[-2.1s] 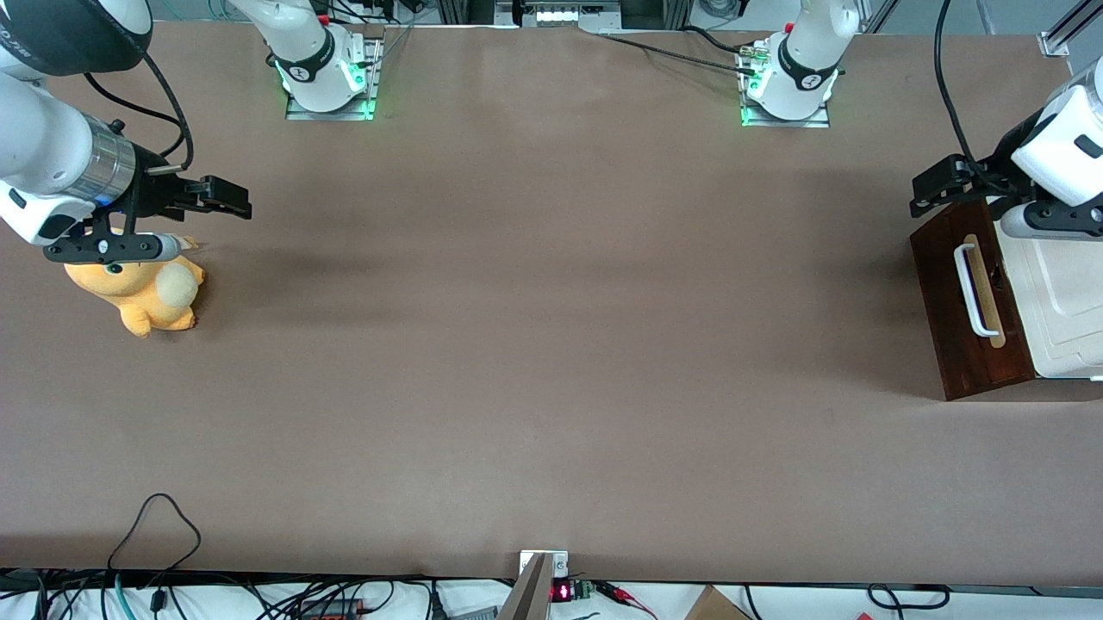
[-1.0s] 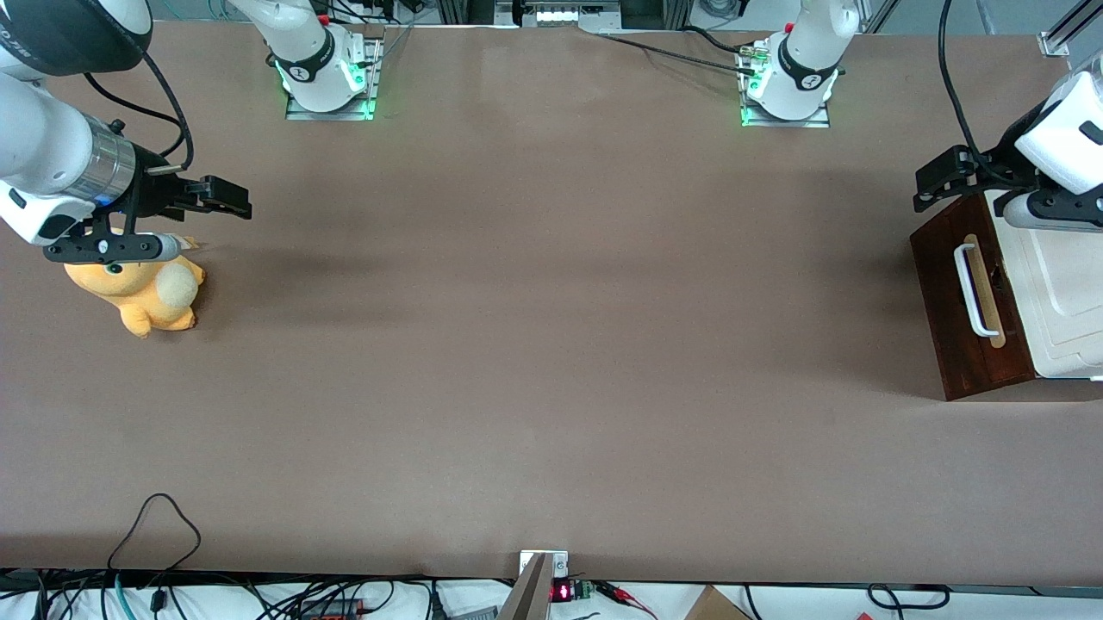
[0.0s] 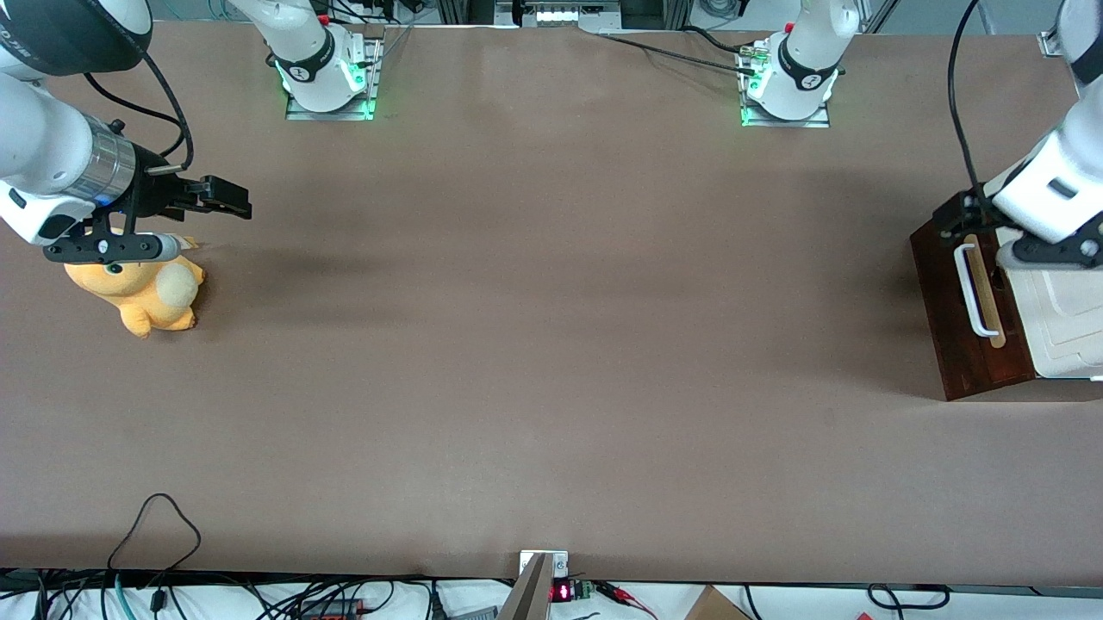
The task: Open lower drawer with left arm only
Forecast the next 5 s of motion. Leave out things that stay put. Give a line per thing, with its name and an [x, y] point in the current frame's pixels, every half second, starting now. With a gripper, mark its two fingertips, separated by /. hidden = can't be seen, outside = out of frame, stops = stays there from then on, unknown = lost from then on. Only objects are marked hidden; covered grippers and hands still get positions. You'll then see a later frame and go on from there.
gripper: [945, 239]/[1025, 238] [931, 274]/[1005, 273] [908, 278]/[972, 278] [905, 287]/[962, 289] [939, 288]/[995, 288] [934, 288]/[984, 288] [932, 283]/[980, 281] [947, 271]/[993, 266] [950, 278]/[994, 272] [947, 283]/[989, 277] [956, 280]/[995, 274]

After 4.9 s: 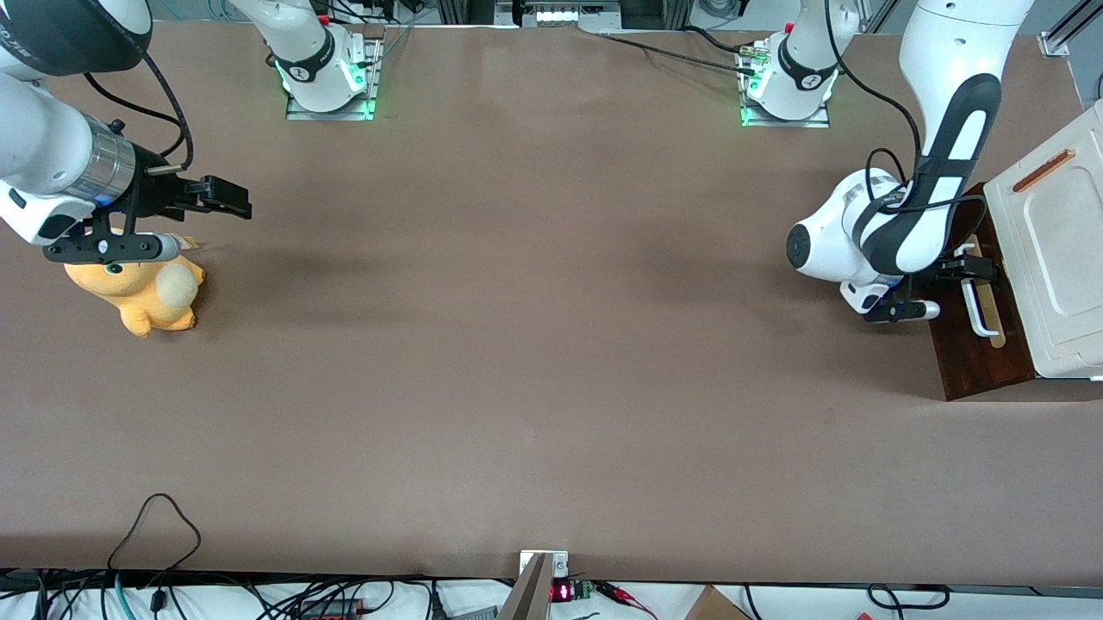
wooden drawer with white handle: [1034, 291] [1034, 291] [1034, 291] [1032, 291] [1022, 291] [1005, 293] [975, 293] [954, 294] [946, 294] stops
gripper: [954, 281]/[996, 274] [958, 280]/[991, 274] [966, 280]/[986, 276] [968, 281]/[978, 278] [960, 282]/[969, 280] [936, 284]/[946, 282] [896, 288]/[905, 286] [873, 289]/[893, 285] [861, 288]/[914, 278] [852, 267]/[920, 258] [867, 243]/[939, 242]

